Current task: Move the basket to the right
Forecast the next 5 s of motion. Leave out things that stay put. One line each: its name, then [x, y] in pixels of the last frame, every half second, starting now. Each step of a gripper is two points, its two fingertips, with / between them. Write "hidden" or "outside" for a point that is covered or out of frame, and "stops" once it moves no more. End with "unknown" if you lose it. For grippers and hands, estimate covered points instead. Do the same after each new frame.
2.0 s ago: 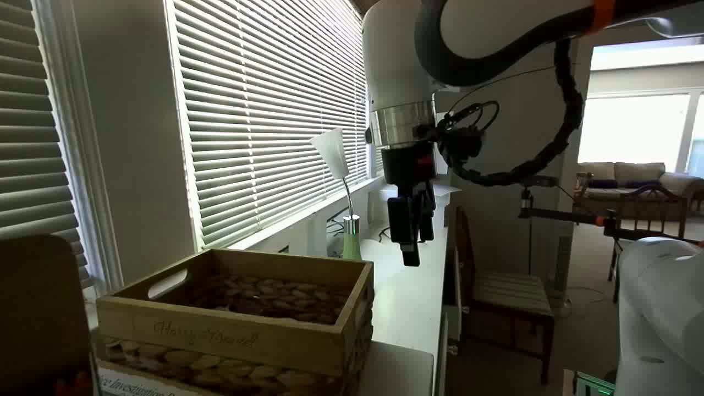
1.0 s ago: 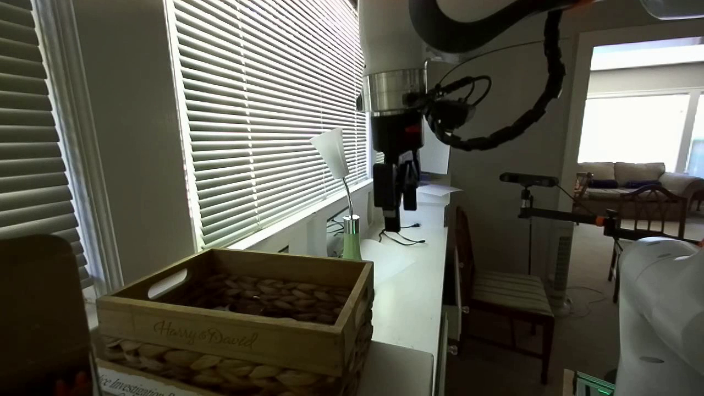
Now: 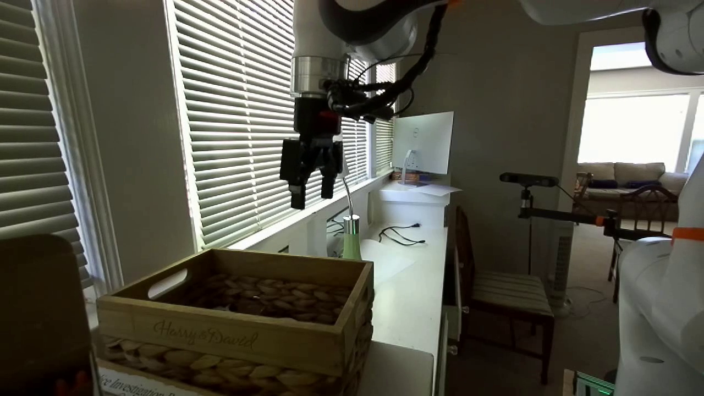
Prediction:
woven basket with wooden rim: [244, 329] [244, 329] [244, 329] [244, 329] [244, 329] [244, 329] [243, 328] [241, 327] [256, 323] [264, 288] [301, 231]
gripper: [327, 198]/[301, 208] [317, 207]/[290, 216] [304, 214]/[274, 223] [300, 240]/[271, 253] [296, 254]/[272, 267] [288, 263]/[270, 273] [283, 274]/[275, 279] [283, 277]/[278, 279] [295, 272]/[291, 274] [304, 237]/[300, 238] [331, 192]/[326, 193]

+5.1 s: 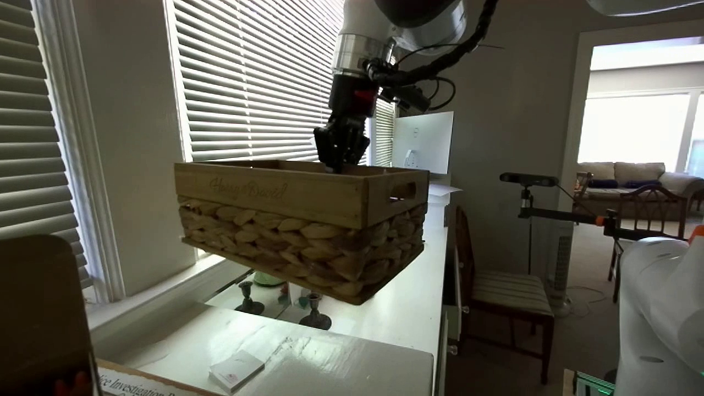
woven basket with wooden rim: [306, 223] [351, 219] [394, 215] [416, 217] [419, 224] [418, 239] [408, 245] [406, 253] [405, 266] [403, 278] [403, 288]
gripper: [337, 188]/[333, 189] [388, 184]/[383, 184] [419, 194]/[414, 194] [445, 199]/[440, 198] [447, 206]/[441, 205] [447, 222]/[442, 222] [440, 235]/[435, 235] [440, 239]/[435, 238] [442, 258]/[437, 257] [437, 270]/[433, 270] [440, 275]/[436, 275]

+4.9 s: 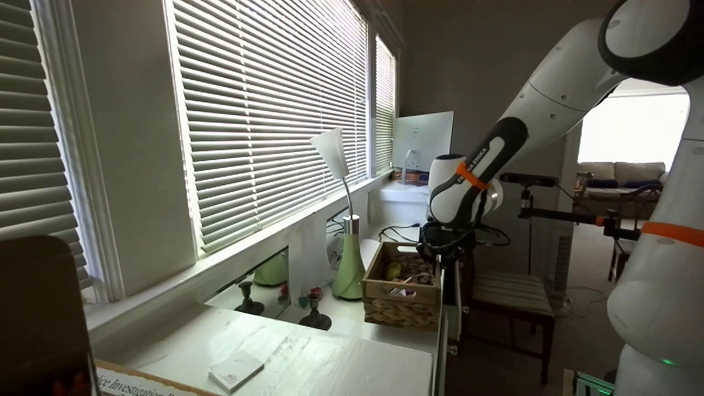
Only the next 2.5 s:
woven basket with wooden rim: [403, 287] [404, 291] [399, 298] [396, 303] stops
gripper: [439, 274]/[435, 274] [441, 279]/[437, 278] [435, 285]/[431, 285] [433, 289]/[428, 288] [434, 277]/[413, 275] [433, 248]/[402, 245]

